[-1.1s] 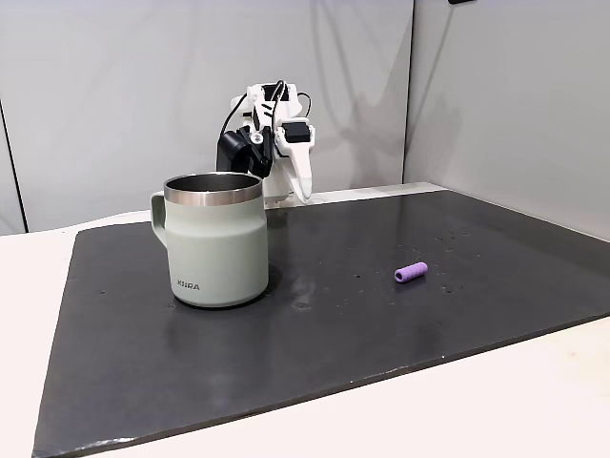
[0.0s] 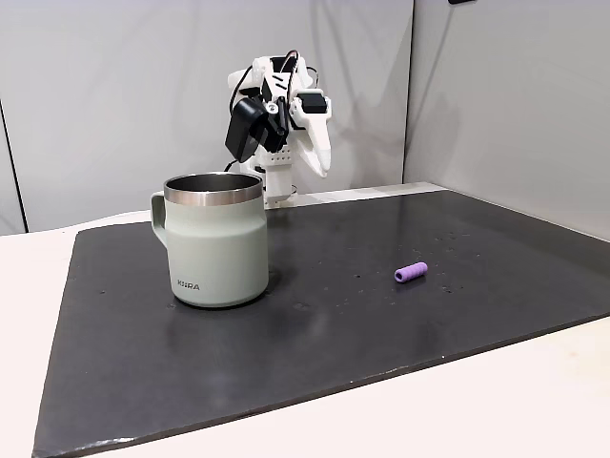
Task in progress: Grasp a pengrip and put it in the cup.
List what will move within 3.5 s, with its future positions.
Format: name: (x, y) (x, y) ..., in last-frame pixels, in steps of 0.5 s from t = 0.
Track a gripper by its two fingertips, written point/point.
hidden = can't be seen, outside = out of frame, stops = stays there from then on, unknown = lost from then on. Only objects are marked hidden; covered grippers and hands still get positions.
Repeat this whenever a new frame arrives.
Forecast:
purple pen grip: (411, 272) (411, 272) (411, 272) (411, 272) (411, 272) (405, 269) (361, 189) (309, 90)
white robot gripper: (327, 170)/(323, 177) (357, 199)/(347, 202) (387, 229)/(370, 227) (417, 259)/(394, 252) (422, 274)/(399, 266) (411, 274)/(400, 269) (365, 191)/(357, 190) (311, 89)/(305, 92)

